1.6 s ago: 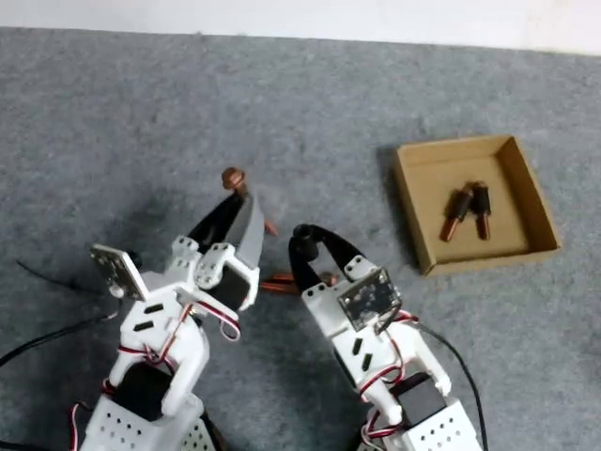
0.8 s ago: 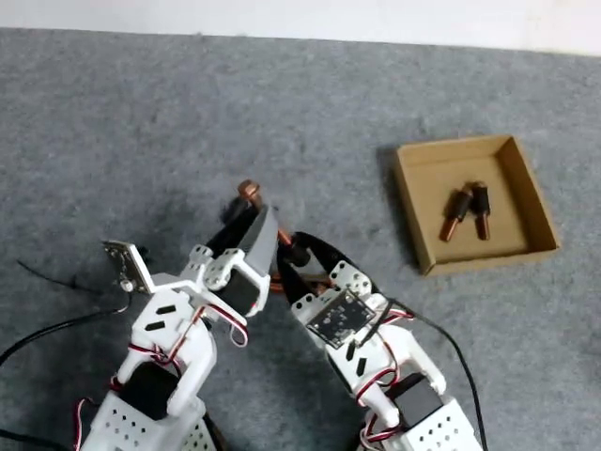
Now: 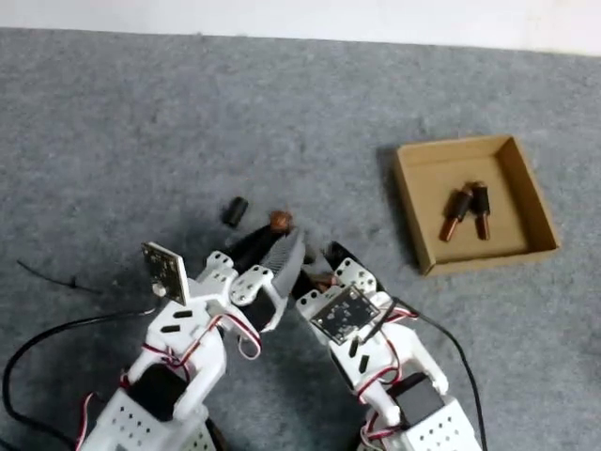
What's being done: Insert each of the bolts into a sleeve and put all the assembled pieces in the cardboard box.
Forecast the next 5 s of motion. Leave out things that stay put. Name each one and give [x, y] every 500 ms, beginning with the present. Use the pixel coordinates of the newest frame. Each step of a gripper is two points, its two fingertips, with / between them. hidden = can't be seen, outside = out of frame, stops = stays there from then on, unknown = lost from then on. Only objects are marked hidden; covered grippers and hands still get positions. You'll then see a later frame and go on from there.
copper bolt: [297, 240] [337, 236] [378, 232] [415, 227] [438, 218] [460, 209] [447, 224] stops
black sleeve: [310, 255] [345, 244] [380, 232] [413, 222] [438, 212] [462, 202] hidden [441, 228] stops
left gripper: [280, 225]/[300, 228] [250, 218]/[280, 217] [221, 211]/[260, 205] [197, 205]/[243, 196] [197, 206]/[242, 197] [197, 208]/[241, 199] [197, 208]/[241, 199] [197, 208]/[241, 199] [169, 208]/[210, 195] [113, 214]/[141, 179] [102, 216]/[129, 179]
right gripper: [298, 268]/[331, 244] [331, 249]/[361, 233] [365, 230]/[392, 221] [397, 213]/[422, 210] [423, 206]/[445, 205] [449, 198]/[469, 199] [439, 207]/[467, 203] [353, 230]/[391, 224] [323, 262]/[350, 250] [259, 238]/[290, 232] [224, 215]/[258, 220]

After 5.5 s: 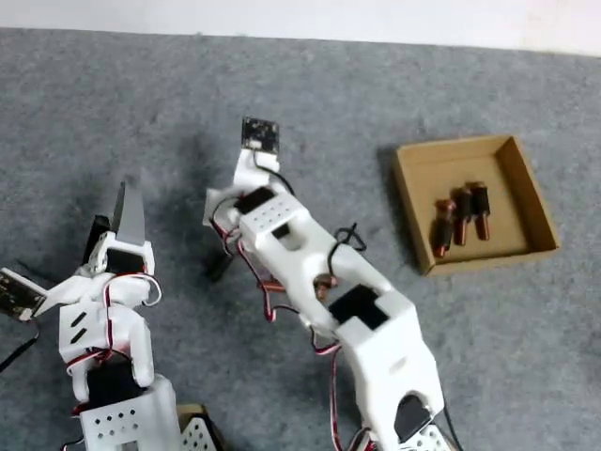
black sleeve: hidden hidden hidden hidden hidden hidden [356, 198] [381, 222] [401, 241] [412, 234] [411, 237]
left gripper: [102, 216]/[129, 179] [102, 216]/[129, 179] [102, 216]/[129, 179] [105, 215]/[132, 179] [109, 215]/[136, 178] [112, 215]/[140, 178] [119, 217]/[149, 182] [139, 229]/[182, 205] [154, 234]/[195, 231] [182, 247]/[209, 253] [252, 259]/[267, 287]
right gripper: [223, 209]/[253, 217] [234, 197]/[258, 205] [245, 186]/[263, 192] [305, 162]/[325, 168] [335, 163]/[357, 167] [337, 183]/[361, 183] [344, 203]/[368, 200] [369, 224]/[393, 223] [390, 239]/[412, 241] [400, 232]/[422, 237] [399, 235]/[422, 240]

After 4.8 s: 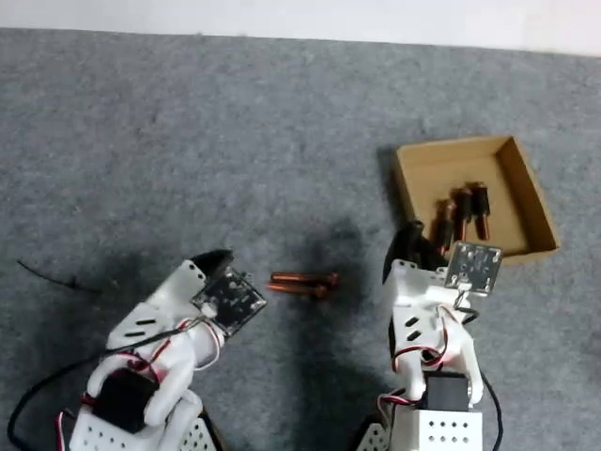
black sleeve: [411, 237] [411, 237] [416, 239] [420, 242] stops
left gripper: [230, 254]/[251, 277] [285, 267]/[292, 301] [293, 267]/[298, 297] [301, 266]/[304, 293] [307, 266]/[309, 289] [312, 268]/[314, 290] [304, 267]/[307, 288] [304, 267]/[307, 288] [306, 269]/[309, 288] [310, 270]/[312, 286] [313, 272]/[315, 285]
right gripper: [399, 235]/[422, 240] [399, 235]/[422, 240] [403, 238]/[426, 243] [408, 240]/[430, 246] stops

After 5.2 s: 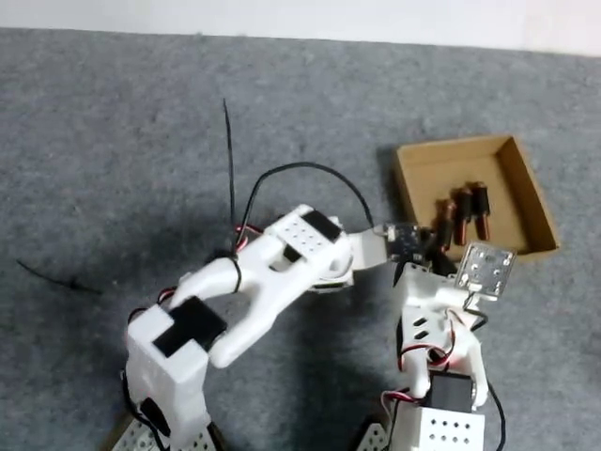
copper bolt: hidden hidden hidden hidden hidden [267, 209] [248, 205] [256, 209] [275, 223] [273, 221] [257, 210]
black sleeve: [422, 242] [422, 242] [422, 242] [409, 238] [376, 226] [336, 225] [301, 236] [291, 244] stops
left gripper: [315, 272]/[316, 285] [317, 262]/[320, 275] [299, 240]/[306, 251] [283, 224]/[295, 234] [271, 210]/[287, 218] [258, 199]/[278, 205] [230, 190]/[249, 190] [238, 194]/[257, 194] [258, 205]/[276, 206] [254, 204]/[272, 203] [234, 194]/[251, 191]
right gripper: [410, 241]/[433, 248] [410, 241]/[433, 248] [410, 241]/[433, 248] [397, 238]/[420, 242] [365, 228]/[387, 226] [326, 229]/[347, 221] [291, 241]/[311, 228] [281, 249]/[301, 235] [282, 256]/[305, 240] [281, 255]/[305, 240] [280, 250]/[302, 236]

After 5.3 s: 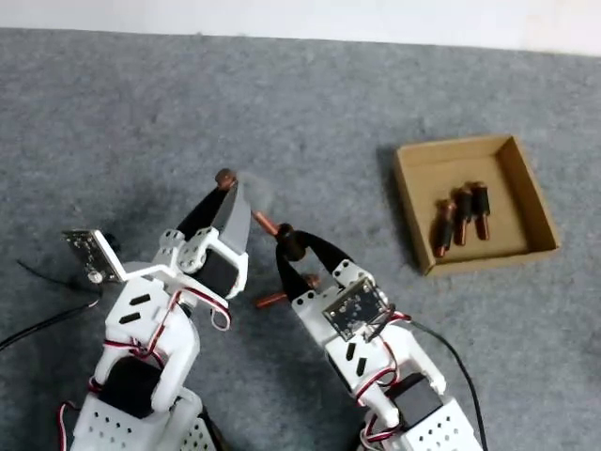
copper bolt: [248, 203] [254, 206] [254, 208] [254, 209] [275, 233] [289, 236] [302, 238] [320, 238] [366, 230] [404, 232] [439, 210]
black sleeve: [290, 242] [291, 243] [286, 247] [286, 248] [285, 247] [294, 243] [303, 239] [317, 232] [364, 225] [403, 226] [440, 202]
left gripper: [223, 188]/[239, 184] [230, 191]/[245, 186] [230, 193]/[245, 188] [230, 194]/[245, 189] [256, 214]/[272, 210] [244, 217]/[269, 210] [232, 220]/[265, 210] [221, 222]/[262, 210] [194, 223]/[224, 222] [175, 225]/[186, 232] [173, 224]/[184, 230]
right gripper: [280, 247]/[300, 234] [281, 247]/[300, 234] [276, 252]/[295, 238] [276, 253]/[295, 239] [277, 256]/[298, 240] [285, 250]/[306, 235] [293, 244]/[314, 231] [307, 235]/[328, 225] [354, 225]/[376, 221] [392, 227]/[414, 226] [428, 208]/[450, 209]

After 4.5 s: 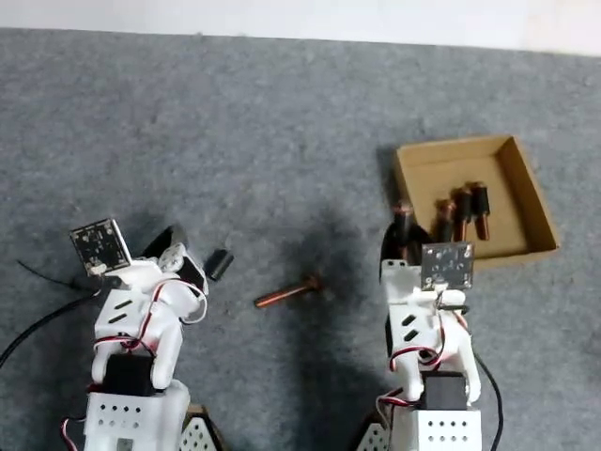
copper bolt: [444, 227] [444, 227] [443, 227] [436, 227] [429, 225] stops
black sleeve: [443, 231] [443, 231] [443, 231] [437, 231] [432, 230] stops
copper bolt: [404, 232] [439, 210] [466, 195] [459, 202] hidden [449, 231] stops
black sleeve: [403, 226] [440, 202] [470, 182] hidden hidden [448, 223] stops
left gripper: [175, 225]/[186, 232] [173, 224]/[184, 230] [172, 223]/[183, 227] [172, 221]/[182, 225] [166, 221]/[176, 224] [141, 223]/[151, 225] [111, 229]/[121, 229] [91, 235]/[101, 232] [79, 237]/[89, 233] stops
right gripper: [392, 227]/[414, 226] [428, 208]/[450, 209] [455, 193]/[477, 196] [446, 199]/[472, 202] [418, 199]/[451, 201] [332, 219]/[362, 214] [245, 255]/[274, 252] [213, 260]/[243, 266] [206, 258]/[235, 268] [207, 259]/[231, 268] [214, 254]/[232, 261]

